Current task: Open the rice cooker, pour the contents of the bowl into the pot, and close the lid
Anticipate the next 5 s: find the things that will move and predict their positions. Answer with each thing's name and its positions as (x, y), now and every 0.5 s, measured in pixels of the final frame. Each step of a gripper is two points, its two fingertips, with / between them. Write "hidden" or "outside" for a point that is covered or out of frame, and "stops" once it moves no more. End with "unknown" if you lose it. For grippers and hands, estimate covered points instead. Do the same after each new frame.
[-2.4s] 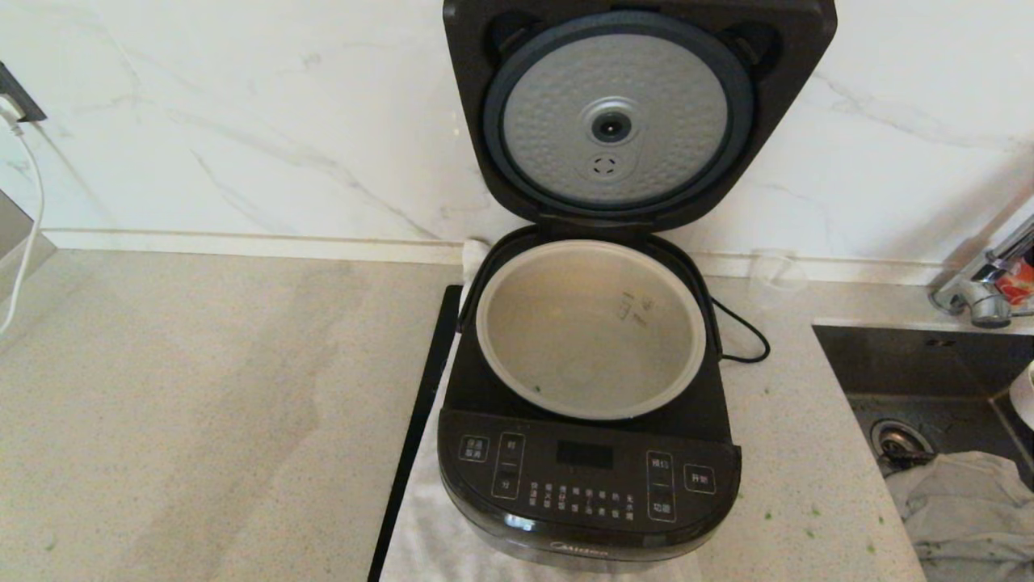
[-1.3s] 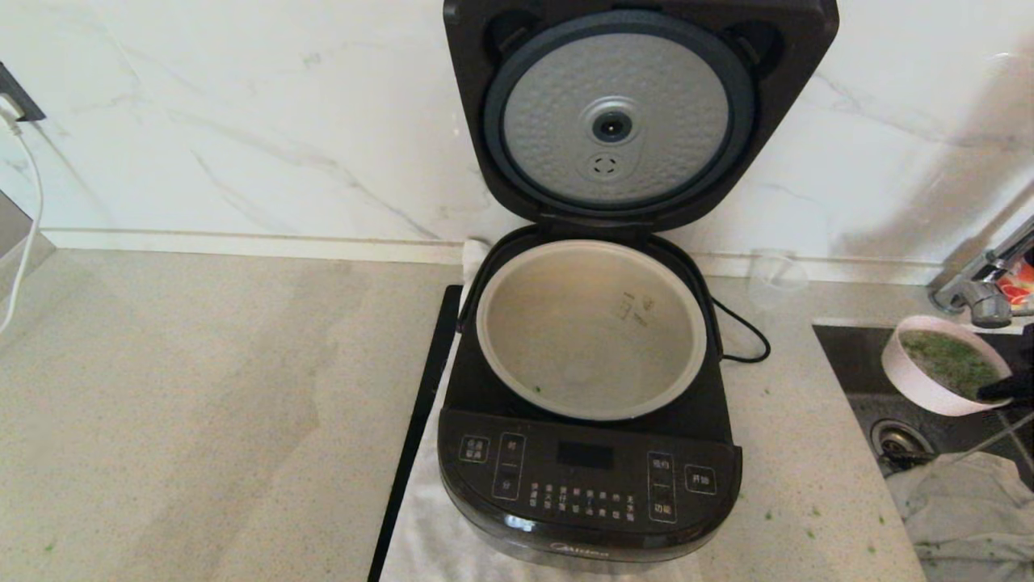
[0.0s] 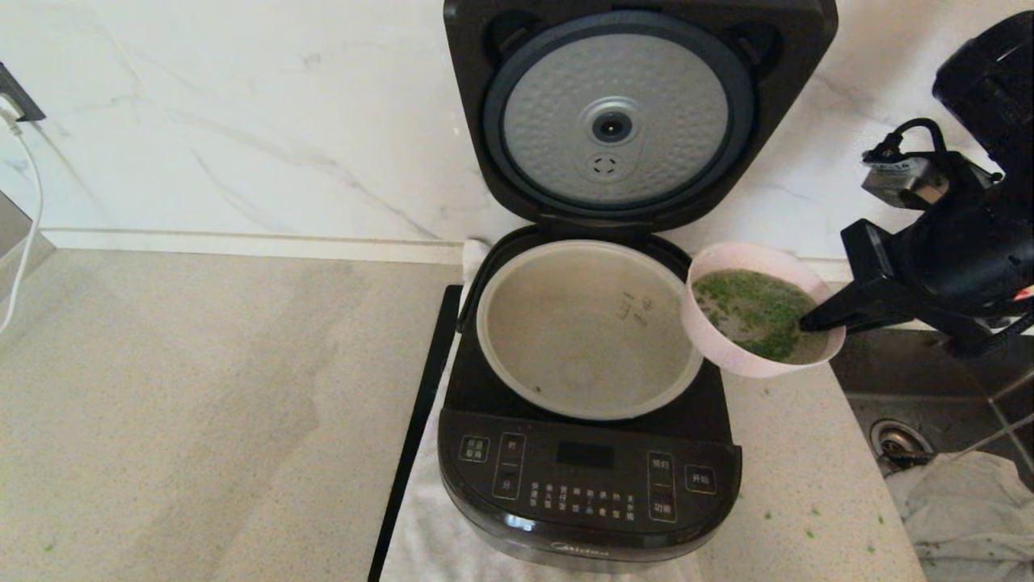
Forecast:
pink bowl: (763, 310) (693, 308) (624, 306) (580, 308) (580, 303) (576, 313) (582, 288) (592, 240) (595, 228) (595, 218) (583, 217)
chopped green herbs in water: (758, 314) (688, 315) (618, 316) (577, 319) (576, 316) (572, 324) (573, 323) (577, 319) (578, 340) (578, 359) (577, 365)
black robot gripper: (800, 323)/(811, 335) (731, 320)/(743, 330) (663, 318)/(674, 326) (619, 319)/(631, 326) (617, 310)/(627, 317) (608, 316)/(618, 321) (610, 303)/(621, 307) (623, 270)/(634, 273) (626, 264)/(637, 267) (626, 259)/(637, 262) (614, 259)/(625, 262)

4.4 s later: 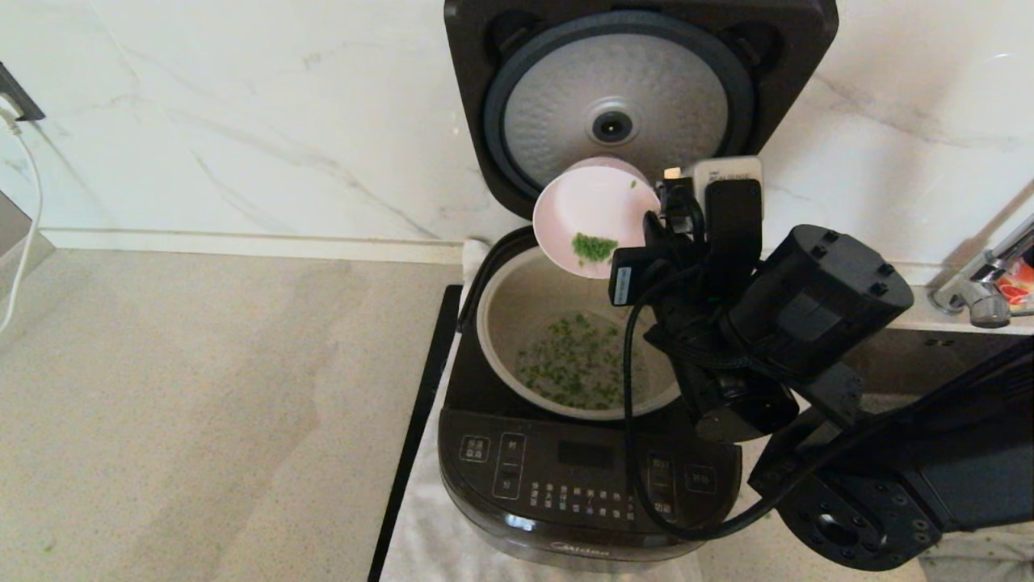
pink bowl: (598, 218) (586, 217) (578, 213) (588, 213) (625, 234) (714, 271) (796, 302) (884, 328) (966, 357) (1021, 385) hidden
black robot gripper: (628, 259)/(640, 262) (616, 259)/(628, 262) (607, 254)/(618, 257) (617, 249)/(628, 252) (656, 261)/(667, 265) (751, 282)/(764, 288) (824, 317)/(837, 325) (914, 351)/(926, 360) outside outside outside

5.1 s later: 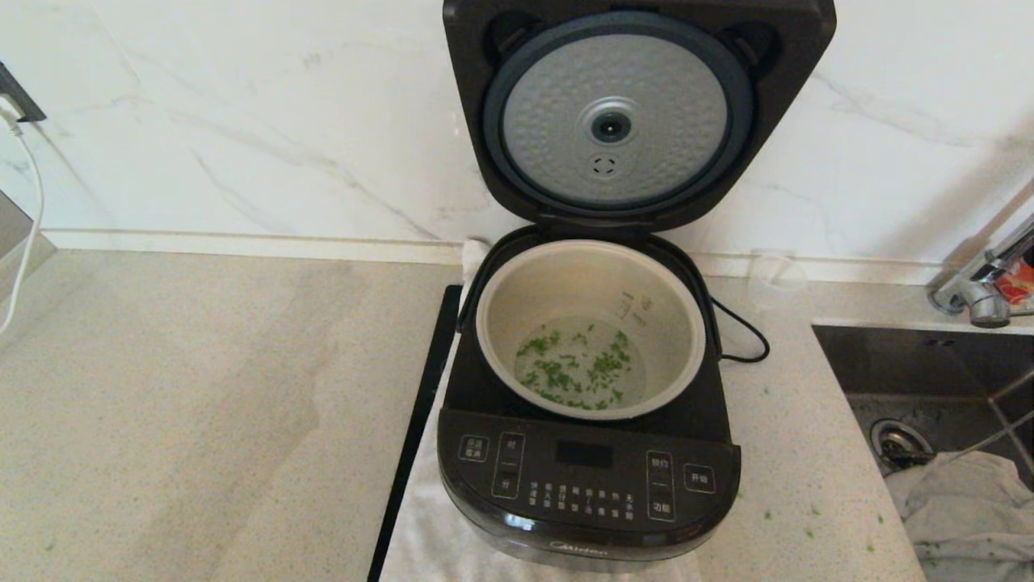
pink bowl: hidden hidden hidden (1032, 385) hidden hidden hidden hidden (1029, 385) (972, 380) (888, 367)

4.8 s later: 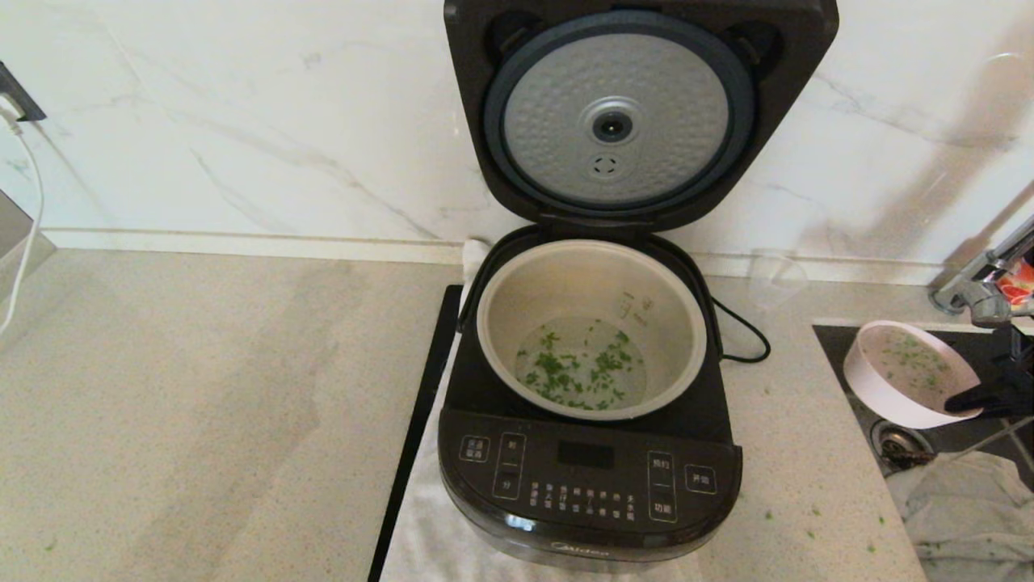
pink bowl: (913, 373) (850, 357) (787, 340) (718, 321) (649, 301) (596, 297) (580, 303) (597, 276) (595, 269) (595, 241) (596, 205)
black robot gripper: (944, 404)/(955, 414) (886, 380)/(897, 390) (826, 356)/(837, 367) (756, 334)/(768, 345) (685, 312)/(698, 322) (632, 307)/(644, 316) (614, 316)/(625, 323) (629, 283)/(641, 288) (622, 272)/(634, 277) (617, 257)/(629, 261) (623, 233)/(634, 236)

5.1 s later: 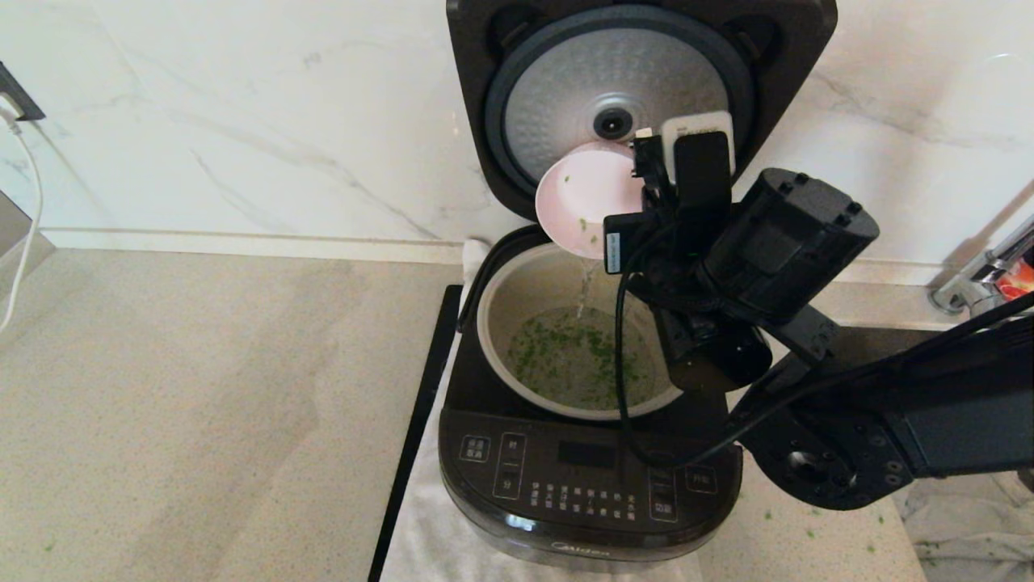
pink bowl: (596, 200) (593, 197) (593, 215) (617, 241) (677, 248) (802, 279) (951, 331) (1026, 359) hidden hidden hidden
black robot gripper: (624, 230)/(635, 233) (619, 233)/(630, 236) (618, 247)/(629, 251) (645, 258)/(657, 263) (708, 269)/(720, 276) (835, 306)/(848, 315) outside outside outside outside outside

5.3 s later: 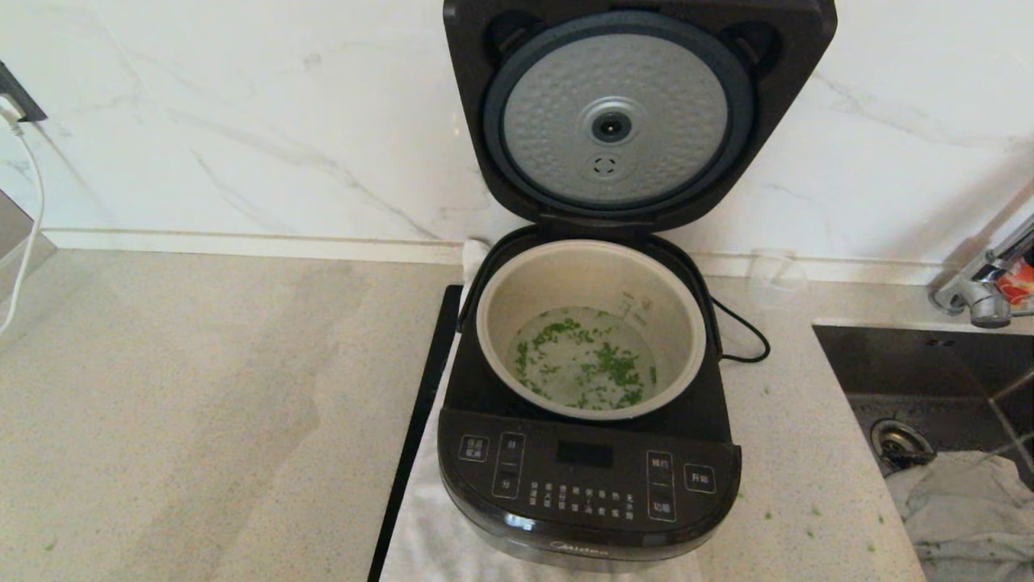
pink bowl: hidden hidden hidden hidden (997, 385) (931, 384) (867, 392) (792, 354) (672, 296) (621, 266) (597, 245)
black robot gripper: outside outside outside outside (1026, 422)/(1032, 432) (962, 415)/(974, 426) (902, 415)/(914, 428) (828, 371)/(840, 383) (707, 316)/(720, 327) (655, 283)/(667, 291) (628, 257)/(640, 263)

